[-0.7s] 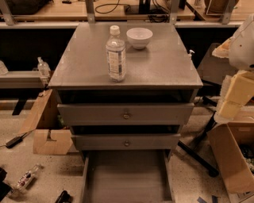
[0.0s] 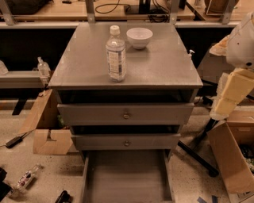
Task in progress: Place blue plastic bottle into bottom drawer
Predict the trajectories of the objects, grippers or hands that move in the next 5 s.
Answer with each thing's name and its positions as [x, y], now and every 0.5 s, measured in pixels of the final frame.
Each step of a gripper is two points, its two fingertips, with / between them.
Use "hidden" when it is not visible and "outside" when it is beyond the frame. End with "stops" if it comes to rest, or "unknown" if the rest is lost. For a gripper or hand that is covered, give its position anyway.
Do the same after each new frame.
clear plastic bottle with blue label: [116, 56] [116, 56] [116, 56] [116, 56] [116, 56] [116, 56] [116, 55] [114, 54] [114, 53] [117, 58] [130, 85]
robot gripper with yellow fingers: [215, 117]/[210, 52] [189, 96]/[192, 39] [163, 74]/[175, 27] [153, 73]/[164, 30] [142, 71]/[153, 33] [125, 70]/[136, 37] [112, 65]/[122, 42] [103, 59]/[109, 47] [103, 57]/[107, 47] [105, 63]/[110, 51] [118, 91]/[123, 77]

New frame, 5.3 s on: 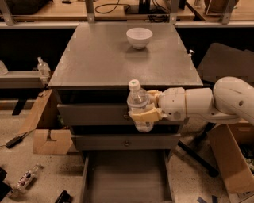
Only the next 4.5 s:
clear plastic bottle with blue label: [140, 107] [138, 117] [135, 139] [133, 159] [131, 163] [127, 165] [117, 168] [115, 169] [117, 167] [117, 165]
robot gripper with yellow fingers: [130, 115]/[135, 98] [128, 124]/[133, 108] [126, 146]/[131, 130] [125, 168]/[130, 151] [124, 171]/[128, 155] [121, 171]/[125, 157] [113, 174]/[116, 161] [110, 174]/[113, 162] [112, 171]/[114, 160] [112, 170]/[115, 159]

